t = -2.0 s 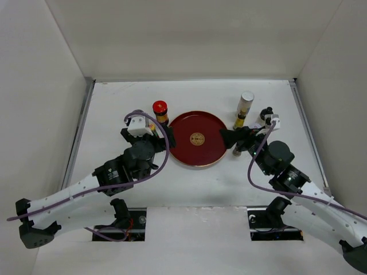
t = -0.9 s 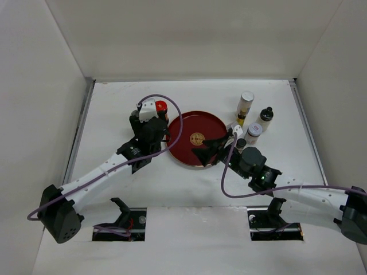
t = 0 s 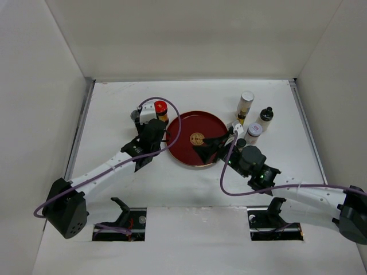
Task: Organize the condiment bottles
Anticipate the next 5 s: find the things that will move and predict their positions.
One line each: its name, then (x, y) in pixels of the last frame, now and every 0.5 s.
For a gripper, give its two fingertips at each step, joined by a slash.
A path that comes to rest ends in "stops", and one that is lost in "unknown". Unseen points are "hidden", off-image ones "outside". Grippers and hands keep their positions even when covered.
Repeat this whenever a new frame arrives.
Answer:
green-label sauce bottle with yellow cap: hidden (174, 124) hidden (190, 109) stops
red-lidded jar: (161, 113) hidden (161, 113) (161, 113) hidden hidden hidden hidden hidden hidden (180, 123)
robot's left gripper: (146, 126)/(152, 125) (163, 106)/(170, 105) (184, 98)/(191, 97) (179, 95)/(198, 94) (152, 99)/(172, 93) (152, 110)/(170, 107) (153, 108)/(166, 105) (154, 108)/(168, 106) (171, 117)/(184, 116) (165, 114)/(184, 112) (129, 117)/(148, 109)
robot's right gripper: (193, 145)/(202, 139) (204, 137)/(214, 134) (208, 134)/(217, 132) stops

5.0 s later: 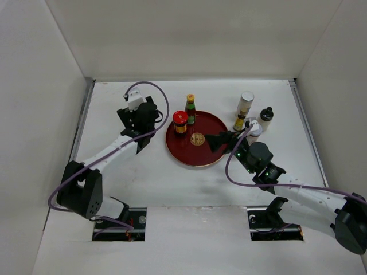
small black-capped spice jar: hidden hidden hidden hidden hidden (239, 147) (239, 147) (239, 147) hidden (186, 151) (186, 151)
robot's left gripper: (129, 117)/(148, 109) (128, 119)/(143, 112) (137, 122)/(150, 118) (163, 128)/(177, 127) (170, 130)/(183, 129) (161, 132)/(182, 131) (134, 143)/(152, 135) (136, 146)/(153, 137) stops
robot's right gripper: (205, 134)/(219, 132) (205, 135)/(219, 132) (205, 135)/(219, 132) (211, 133)/(214, 133) (209, 132)/(221, 130) (227, 129)/(244, 132) (237, 139)/(256, 143) (236, 140)/(245, 141) (202, 125)/(211, 125) (182, 147)/(191, 144) (188, 140)/(205, 137)

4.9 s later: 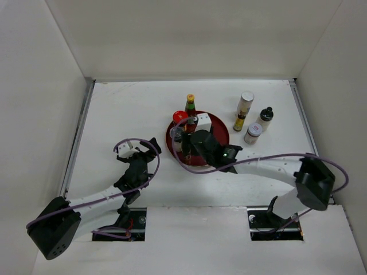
small yellow-label bottle: (240, 120) (240, 120) (240, 120) (224, 114) (210, 111) (204, 113) (204, 113) (204, 113) (204, 113) (204, 113) hidden
short white-lidded jar: (253, 133) hidden (253, 133) (253, 133) (253, 133) (253, 133) hidden (253, 133) hidden (209, 125) (201, 128)
robot's right gripper: (183, 143)/(199, 139) (236, 114)/(253, 119) (237, 110)/(248, 112) (235, 103)/(241, 104) (207, 103)/(213, 103) (202, 104)/(209, 104) (216, 104)/(233, 107) (248, 126)/(266, 133) (242, 128)/(256, 131) (202, 122)/(215, 122) (194, 122)/(209, 121)

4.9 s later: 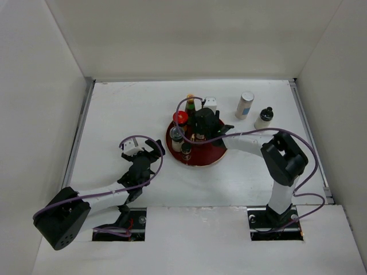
tall white shaker with silver lid: (245, 105) hidden (245, 105) (241, 106) (222, 113) (218, 121) stops
white bottle with black cap: (264, 119) (264, 119) (264, 119) (264, 119) (264, 119) (264, 119) (264, 119) hidden (259, 121) (227, 134) (213, 144)
robot's right gripper: (194, 124)/(208, 124) (229, 100)/(247, 105) (240, 91)/(258, 96) (243, 97)/(255, 100) (219, 102)/(232, 103) (214, 113)/(226, 114) (225, 104)/(244, 108) (259, 114)/(276, 122) (261, 111)/(273, 117) (228, 122)/(242, 124) (204, 139)/(217, 138)

